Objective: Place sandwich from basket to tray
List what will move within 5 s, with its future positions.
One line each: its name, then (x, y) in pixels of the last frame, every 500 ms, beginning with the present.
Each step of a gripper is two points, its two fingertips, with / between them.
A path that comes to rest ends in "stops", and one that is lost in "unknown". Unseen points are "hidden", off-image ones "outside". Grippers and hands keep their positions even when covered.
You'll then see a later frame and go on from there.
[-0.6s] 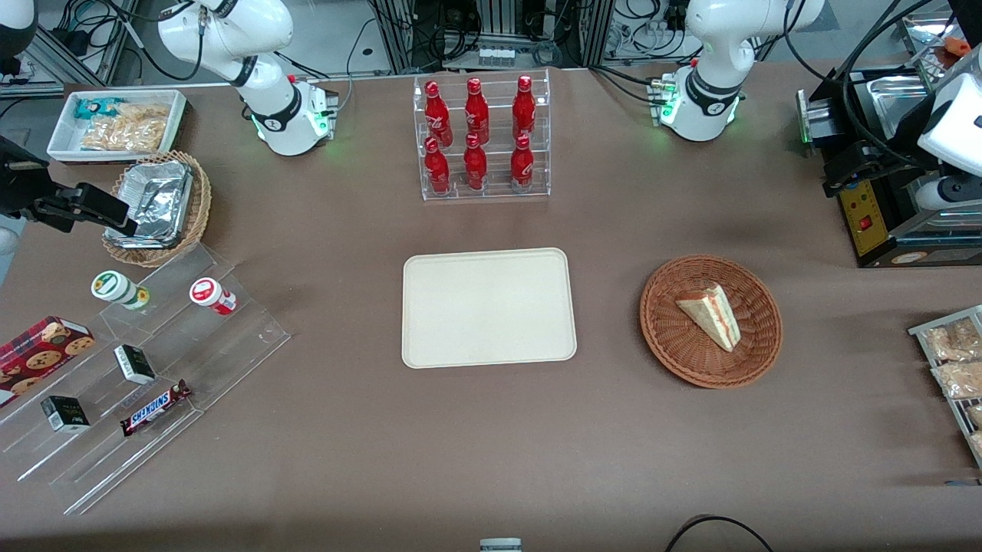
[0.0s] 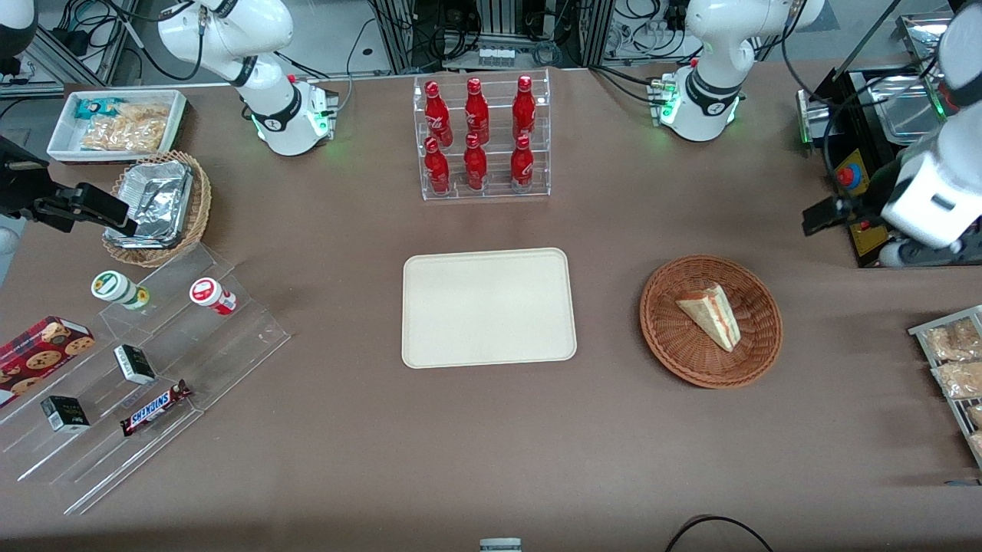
triangular sandwich: (710, 316) (710, 316) (710, 316) (710, 316) (711, 320) (713, 322) (666, 319) (555, 319) (500, 318) (486, 315) (483, 313)
gripper: (807, 229)/(867, 221) (764, 287)/(812, 270) (719, 305)/(753, 277) (703, 308)/(731, 281) (694, 314)/(716, 293) (710, 312)/(721, 302) (654, 294)/(664, 289) (531, 285)/(538, 283) (494, 297)/(500, 296) (481, 296)/(487, 296) (469, 299)/(495, 295)

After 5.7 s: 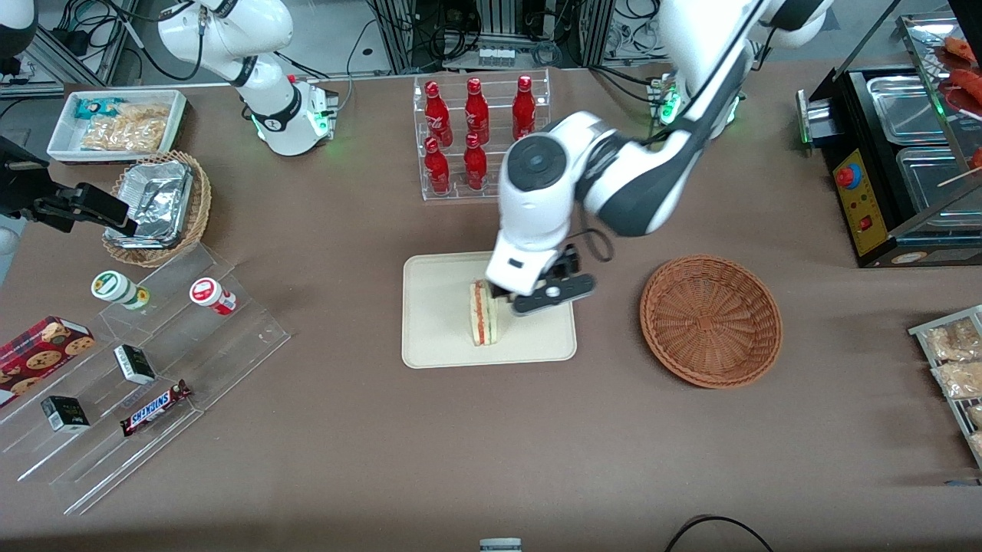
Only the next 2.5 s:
gripper: (511, 299)/(558, 284) (638, 287)/(689, 263) (742, 228)/(800, 211) (791, 206)/(851, 196) (804, 205)/(866, 198) (823, 214)/(886, 206)

